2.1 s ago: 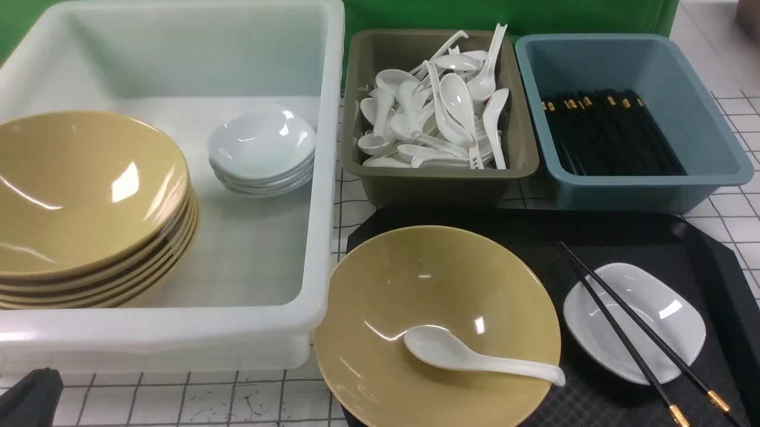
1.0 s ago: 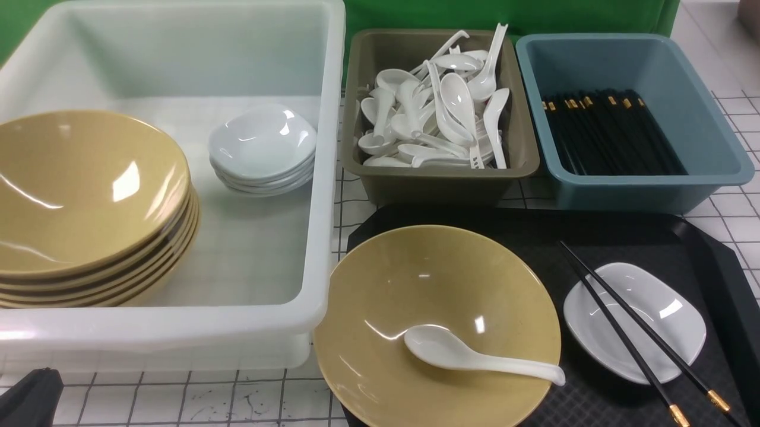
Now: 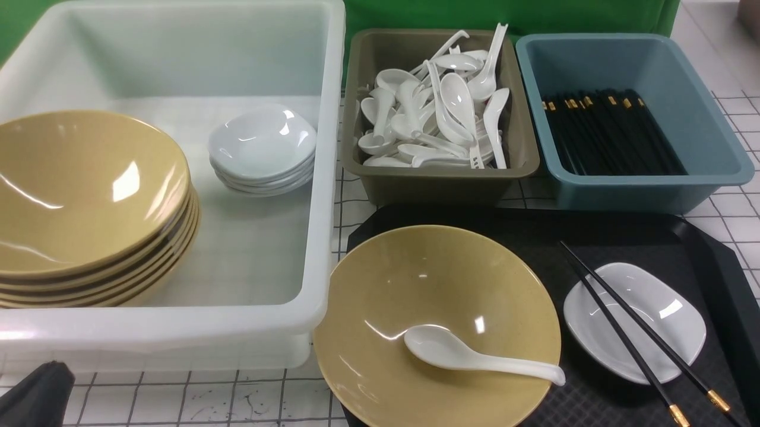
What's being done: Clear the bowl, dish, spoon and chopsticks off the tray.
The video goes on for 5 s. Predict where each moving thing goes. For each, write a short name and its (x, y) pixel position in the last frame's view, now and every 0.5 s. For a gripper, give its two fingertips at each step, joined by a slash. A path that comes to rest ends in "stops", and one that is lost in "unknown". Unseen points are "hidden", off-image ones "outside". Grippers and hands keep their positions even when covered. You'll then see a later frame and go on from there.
pair of black chopsticks: (642, 342) (642, 342) (642, 342) (642, 342) (642, 342) (642, 342) (651, 322) (651, 221) (632, 141) (620, 105) (617, 138)
robot's left gripper: (59, 378)/(59, 378) (64, 339)/(64, 339) (9, 278)/(9, 278) (120, 196)/(120, 196) (345, 270)/(345, 270) (380, 310)/(380, 310) (383, 299)/(383, 299) (459, 166)/(459, 166) (494, 36)/(494, 36) (448, 37)/(448, 37) (231, 168)/(231, 168)
robot's right gripper: outside outside outside outside (670, 318)/(698, 300) (612, 342)/(656, 315) (628, 336)/(640, 329) (635, 225)/(649, 217) (626, 36)/(641, 35) (597, 118)/(626, 116) (549, 104)/(586, 83)

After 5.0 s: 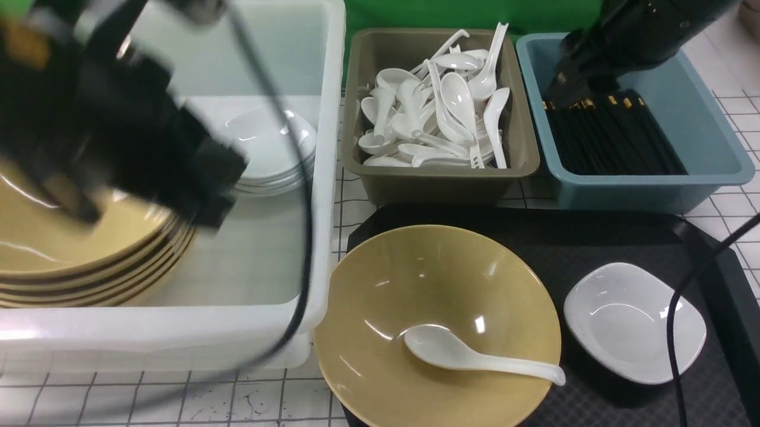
white soup spoon: (475, 356) (475, 356) (475, 355) (473, 334) (472, 240) (471, 147) (469, 125) stops
large tan bowl: (437, 329) (437, 329) (437, 329) (437, 329) (437, 329) (437, 329) (437, 329) (437, 329) (444, 317) (462, 286) (181, 127)
robot's left gripper: (231, 168)/(231, 168) (181, 316)/(181, 316) (202, 300)/(202, 300) (222, 273)/(222, 273) (275, 160)/(275, 160) (329, 127)/(329, 127) (346, 144)/(355, 149) (406, 205)/(429, 235) (405, 265)/(424, 286) (408, 203)/(409, 204) (89, 55)/(91, 55)
robot's right gripper: (549, 104)/(586, 83) (475, 344)/(488, 297) (474, 386)/(484, 342) (472, 380)/(480, 359) (448, 145)/(464, 129) (446, 85)/(472, 75) (500, 30)/(527, 14) (544, 102)/(547, 99) (577, 145)/(579, 143) (563, 84)/(565, 81) (440, 75)/(442, 69)

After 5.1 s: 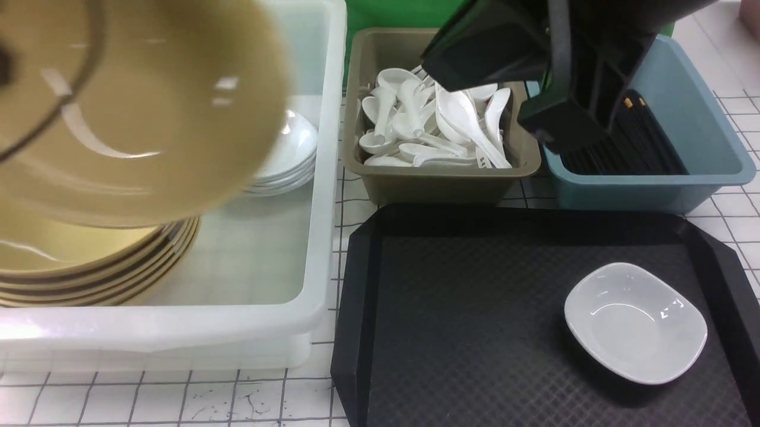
large tan bowl: (125, 95) (102, 127) (80, 158) (61, 184) stops
small white dish: (635, 324) (635, 324) (635, 324) (635, 324) (635, 324) (628, 324) (560, 295) (420, 220) (280, 144) (259, 133) (261, 139)
robot's left gripper: outside outside outside (304, 152)/(350, 164) (551, 262)/(593, 284) (582, 306)/(610, 321) (536, 151)/(537, 151) outside (215, 98)/(216, 98) (212, 90)/(239, 100) outside
robot's right gripper: (437, 73)/(439, 67) (405, 100)/(407, 93) (421, 103)/(423, 96) (600, 214)/(604, 211) outside outside (758, 209)/outside (507, 154)/(511, 148) (484, 151)/(488, 145) (486, 149)/(490, 143) (587, 131)/(593, 124)

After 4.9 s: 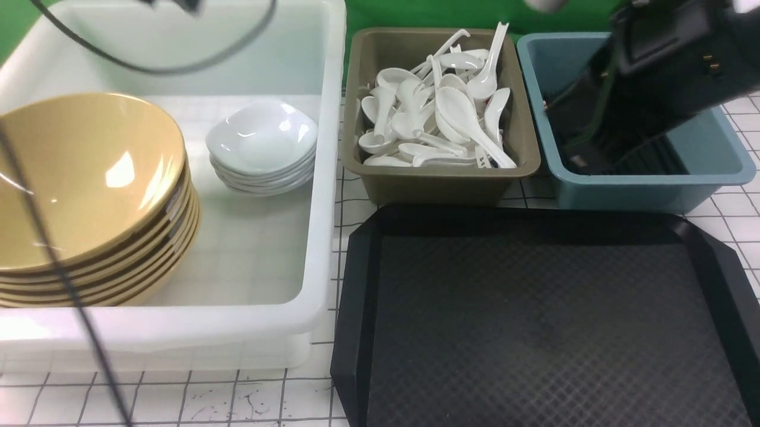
robot's left gripper: outside (42, 95)/(42, 95) outside outside outside outside outside outside outside (33, 370)/(33, 370) (40, 384)/(40, 384)
robot's right gripper: (555, 120)/(561, 114) (664, 145)/(672, 138) outside outside outside outside outside stops

